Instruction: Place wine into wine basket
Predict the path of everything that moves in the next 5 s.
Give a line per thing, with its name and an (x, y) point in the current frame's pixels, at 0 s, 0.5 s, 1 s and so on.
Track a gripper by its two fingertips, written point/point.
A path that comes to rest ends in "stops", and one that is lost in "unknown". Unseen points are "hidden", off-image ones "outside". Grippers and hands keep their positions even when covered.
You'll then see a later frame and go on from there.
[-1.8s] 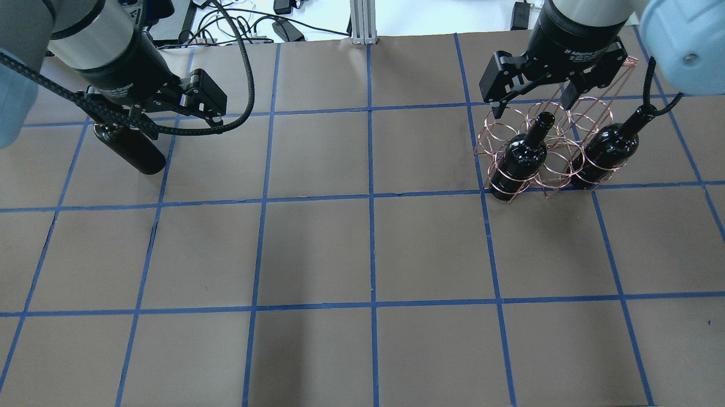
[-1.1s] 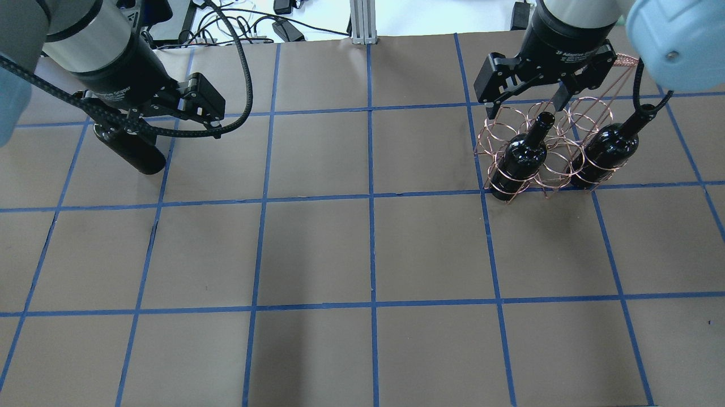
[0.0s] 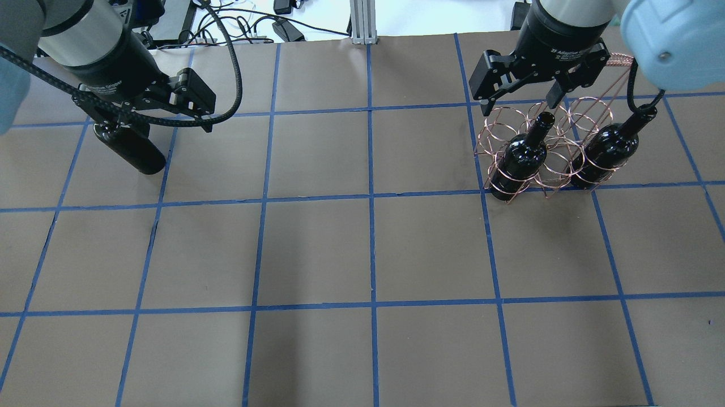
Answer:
dark wine bottle: (125, 138) (125, 138) (125, 138) (125, 138) (125, 138) (125, 138) (125, 138) (125, 138) (127, 133) (131, 127) (134, 121)
robot's left gripper: (150, 132)/(207, 127) (96, 100)/(151, 98) (43, 85)/(94, 85) (41, 77)/(87, 80) (57, 87)/(100, 89) (68, 97)/(109, 99) (71, 103)/(107, 105) (79, 109)/(107, 111) (81, 111)/(106, 112) (86, 110)/(100, 111) (87, 97)/(102, 97)

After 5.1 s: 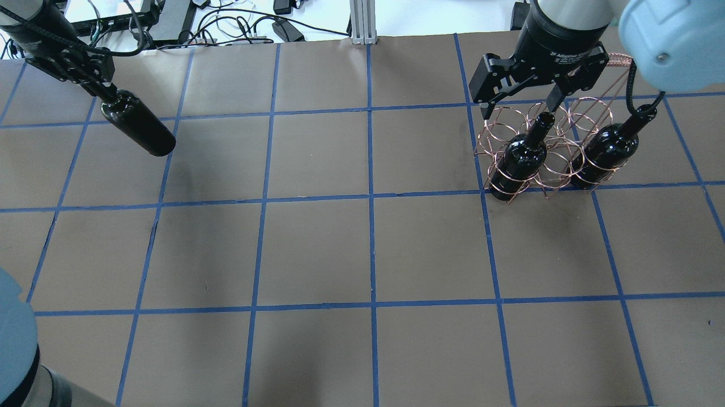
dark wine bottle: (135, 120) (198, 145) (260, 170) (323, 195) (336, 213) (341, 221) (345, 227) stops
robot's left gripper: (97, 91)/(113, 92) (168, 95)/(185, 94) (255, 134)/(272, 133) (303, 169)/(320, 169) (317, 189)/(335, 190) (321, 198)/(338, 199) (322, 200)/(346, 203) (293, 165)/(345, 167) (223, 103)/(277, 100) (150, 98)/(203, 97) (116, 109)/(168, 109)
robot's right gripper: (487, 114)/(548, 107) (487, 114)/(548, 107) (488, 114)/(549, 107) (488, 114)/(550, 107) (487, 118)/(548, 111) (487, 122)/(547, 115) (487, 122)/(547, 115) (487, 121)/(548, 114) (496, 109)/(561, 102) (488, 127)/(551, 122) (402, 144)/(463, 142)

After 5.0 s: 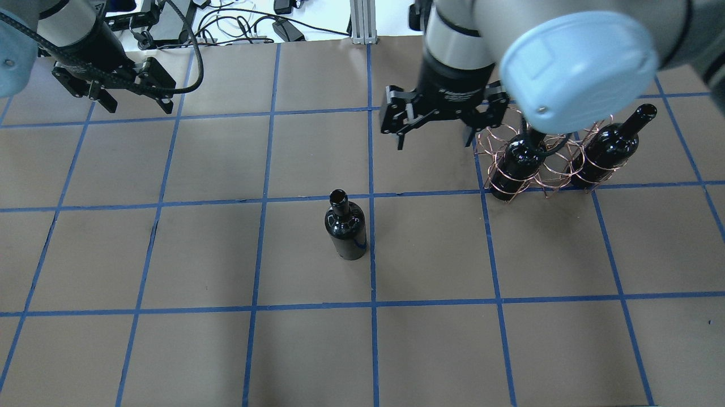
dark wine bottle: (346, 227) (346, 227) (346, 227) (346, 227) (346, 227) (346, 227) (403, 216) (460, 205) (526, 189) (619, 154) (618, 124)
robot's left gripper: (116, 108)/(168, 109) (115, 115)/(166, 115) (118, 121)/(168, 122) (121, 126)/(170, 126) (121, 126)/(170, 127) (121, 126)/(171, 127) (120, 126)/(170, 127) (122, 126)/(172, 126) (143, 120)/(195, 118) (163, 127)/(218, 127) (161, 135)/(217, 135)
robot's right gripper: (404, 144)/(465, 141) (320, 168)/(377, 168) (316, 195)/(369, 197) (318, 204)/(368, 205) (325, 208)/(364, 208) (330, 210)/(356, 209) (331, 209)/(349, 209) (386, 196)/(407, 195) (537, 161)/(562, 157) (651, 121)/(678, 116) (647, 85)/(671, 80)

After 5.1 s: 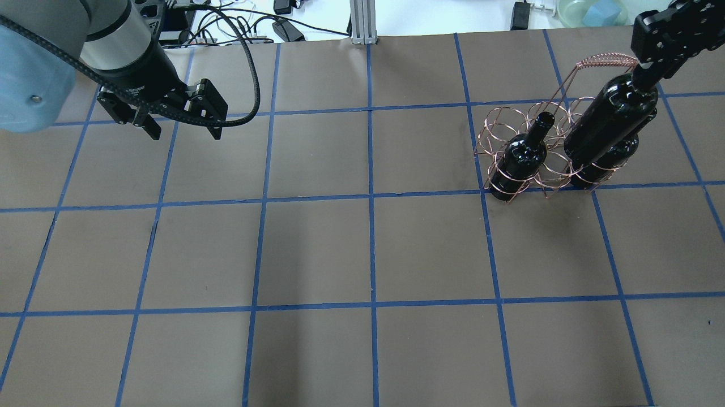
dark wine bottle: (613, 116) (605, 116) (598, 119) (593, 120) (590, 122) (588, 123) (586, 126) (582, 132) (577, 139) (571, 146) (567, 152)
robot's right gripper: (643, 77)/(665, 73) (633, 75)/(655, 72) (624, 79)/(645, 75) (619, 82)/(639, 79) (614, 84)/(634, 81) (612, 86)/(631, 83) (611, 87)/(631, 84) (607, 93)/(626, 90) (601, 100)/(619, 97) (590, 110)/(608, 107) (583, 121)/(600, 119)

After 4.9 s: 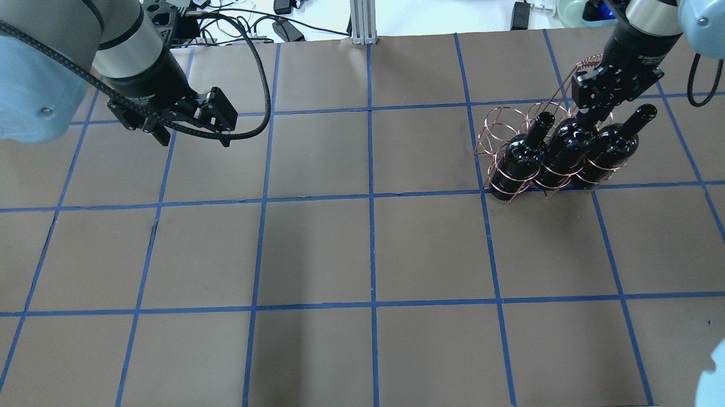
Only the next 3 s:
robot's right gripper: (585, 118)/(602, 116) (581, 124)/(597, 122) (571, 117)/(615, 111) (581, 81)/(638, 70) (517, 88)/(583, 82) (496, 96)/(561, 93) (498, 95)/(563, 89)

